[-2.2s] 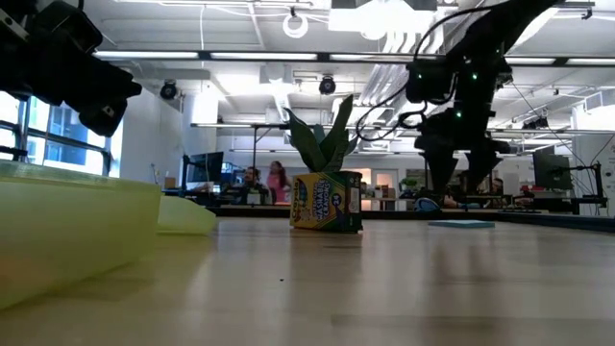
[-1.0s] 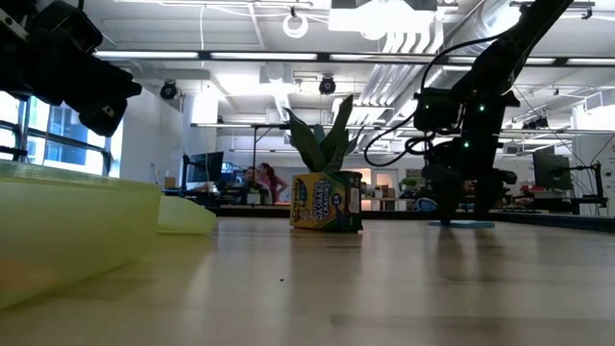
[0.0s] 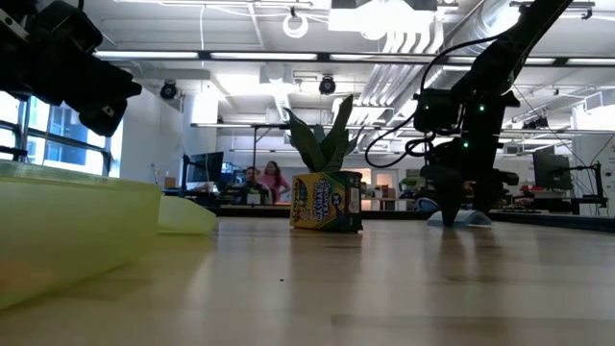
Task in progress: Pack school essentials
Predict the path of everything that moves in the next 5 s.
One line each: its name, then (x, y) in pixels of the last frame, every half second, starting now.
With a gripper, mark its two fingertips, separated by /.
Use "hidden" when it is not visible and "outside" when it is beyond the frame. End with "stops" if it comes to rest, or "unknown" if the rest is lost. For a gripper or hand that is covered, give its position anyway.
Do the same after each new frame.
blue sticky note pad: (459, 218) (451, 204) (442, 190) (407, 141) (324, 114) (214, 72) (117, 29) (41, 74) hidden hidden hidden
robot's right gripper: (450, 227)/(476, 224) (445, 216)/(471, 214) (430, 195)/(458, 195) (395, 135)/(423, 142) (314, 115)/(341, 119) (200, 82)/(241, 97) outside/(140, 47) outside/(52, 82) outside/(27, 166) outside/(57, 180) (90, 110)/(174, 131)

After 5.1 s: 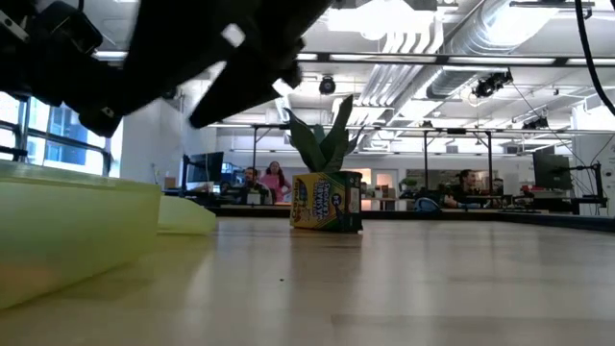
Crayola crayon box: (326, 202) (326, 202) (326, 202) (326, 202) (326, 202) (327, 202) (329, 202) (329, 200) (304, 175) (255, 106) (185, 20)
robot's left gripper: (142, 93)/(137, 88) (142, 93)/(137, 88) (137, 95)/(130, 90) (130, 95)/(122, 90) (130, 96)/(122, 91) (132, 96)/(125, 92) (133, 97)/(125, 92) (133, 97)/(125, 92) (132, 97)/(125, 92) (135, 98)/(128, 93) (137, 98)/(130, 94)
robot's right gripper: (122, 110)/(194, 124) (252, 93)/(290, 105) (304, 116)/(336, 120) (309, 144)/(339, 149) (306, 185)/(337, 186) (310, 192)/(334, 194) (314, 194)/(329, 195) (317, 194)/(325, 194) (302, 178)/(309, 181) (243, 90)/(248, 103) outside

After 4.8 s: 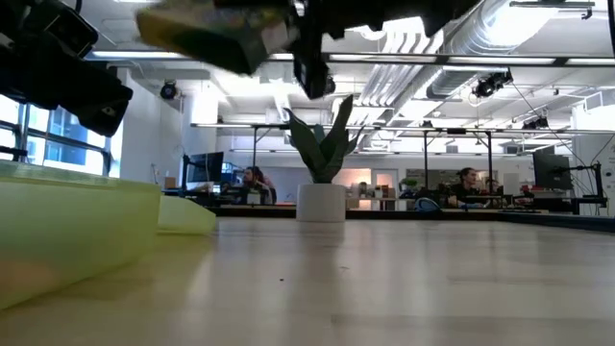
Crayola crayon box: (217, 31) (120, 0) (67, 33) (27, 70) (39, 116) (39, 148) (32, 193) (29, 211) stops
robot's left gripper: (135, 98)/(129, 94) (138, 99)/(131, 95) (138, 99)/(131, 95) (137, 99)/(131, 95) (138, 99)/(132, 95) (138, 99)/(132, 95) (138, 100)/(131, 95) (137, 99)/(131, 95) (138, 100)/(132, 96) (141, 101)/(135, 98) (146, 104)/(142, 100)
robot's right gripper: (214, 4)/(218, 26) outside outside outside outside outside outside/(11, 133) (58, 48)/(87, 107) (165, 63)/(182, 90) (247, 46)/(258, 64) (284, 68)/(294, 78)

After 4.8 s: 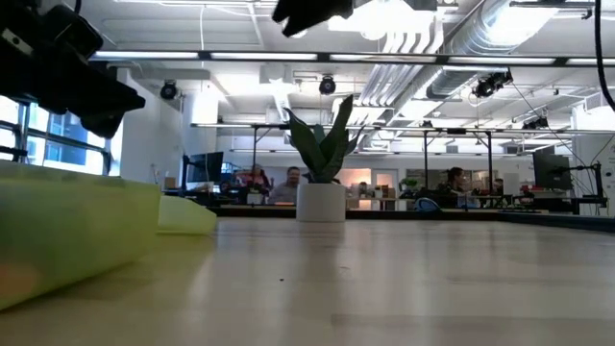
Crayola crayon box: (29, 211) (29, 211) (29, 211) (29, 211) (29, 211) (37, 211) (65, 211) (114, 209) (157, 208) (165, 208) (165, 208)
translucent green pencil case: (77, 226) (77, 226) (77, 226) (77, 226) (77, 226) (85, 226) (102, 226) (129, 222) (141, 220) stops
orange-capped glue stick: (10, 281) (10, 281) (10, 281) (10, 281) (10, 281) (16, 279) (65, 266) (165, 252) (217, 244) (225, 243) (225, 243)
robot's left gripper: (146, 104)/(142, 100) (146, 104)/(142, 99) (150, 107)/(147, 103) (151, 107)/(148, 103) (151, 108)/(148, 104) (151, 108)/(148, 104) (151, 108)/(148, 104) (151, 108)/(148, 104) (132, 103)/(125, 97) (121, 102)/(113, 97) (108, 89)/(98, 83)
robot's right gripper: (277, 22)/(287, 35) (278, 115)/(294, 130) (232, 92)/(249, 117) (214, 128)/(237, 147) (197, 198)/(222, 208) (211, 224)/(233, 228) (238, 230)/(249, 231) (276, 220)/(284, 219) (286, 221)/(293, 220) (285, 216)/(292, 214) (281, 186)/(288, 186)

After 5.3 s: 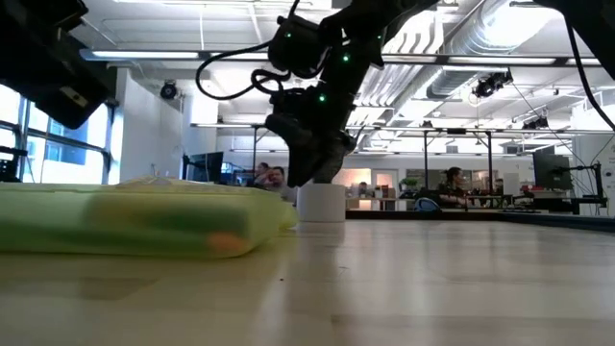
robot's left gripper: (88, 97)/(76, 88) outside outside outside (40, 244)/(28, 243) (57, 239)/(47, 237) (73, 230)/(64, 228) (79, 230)/(71, 227) (83, 228)/(76, 225) (93, 226)/(86, 222) (100, 220)/(95, 215)
robot's right gripper: (291, 184)/(297, 184) (287, 188)/(292, 188) (272, 178)/(276, 179) (273, 192)/(277, 193) (267, 213)/(271, 214) (274, 217)/(278, 218) (271, 215)/(274, 217) (269, 209)/(273, 212) (266, 187)/(270, 190) (267, 180)/(271, 183) (267, 181)/(270, 183)

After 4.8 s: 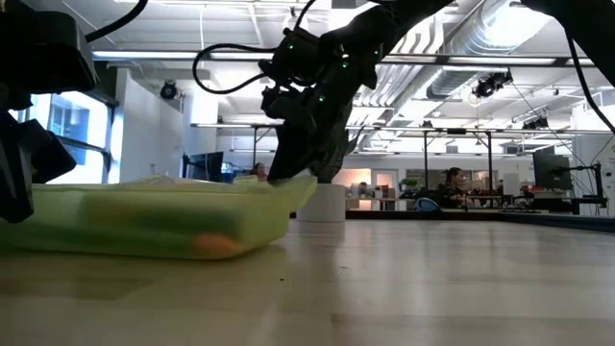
Crayola crayon box: (162, 207) (165, 208) (175, 208) (264, 206) stops
translucent green pencil case: (149, 216) (152, 213) (163, 209) (274, 215) stops
orange-capped glue stick: (215, 245) (222, 244) (232, 244) (260, 232) (258, 232) (256, 232) (256, 232) (256, 232) (256, 232) (256, 232) (265, 232)
robot's left gripper: (95, 223)/(89, 219) (110, 218)/(106, 213) (133, 213)/(131, 207) (159, 209)/(160, 204) (178, 180)/(178, 177) (192, 141)/(194, 139) (188, 161)/(191, 160) (187, 181)/(189, 180) stops
robot's right gripper: (267, 180)/(271, 183) (268, 173)/(271, 174) (264, 156)/(267, 157) (260, 138)/(263, 139) (311, 135)/(314, 136) (366, 153)/(366, 152) (391, 180)/(394, 179) (371, 184)/(377, 185) (379, 212)/(389, 211) (384, 222)/(390, 221) (384, 219)/(384, 219)

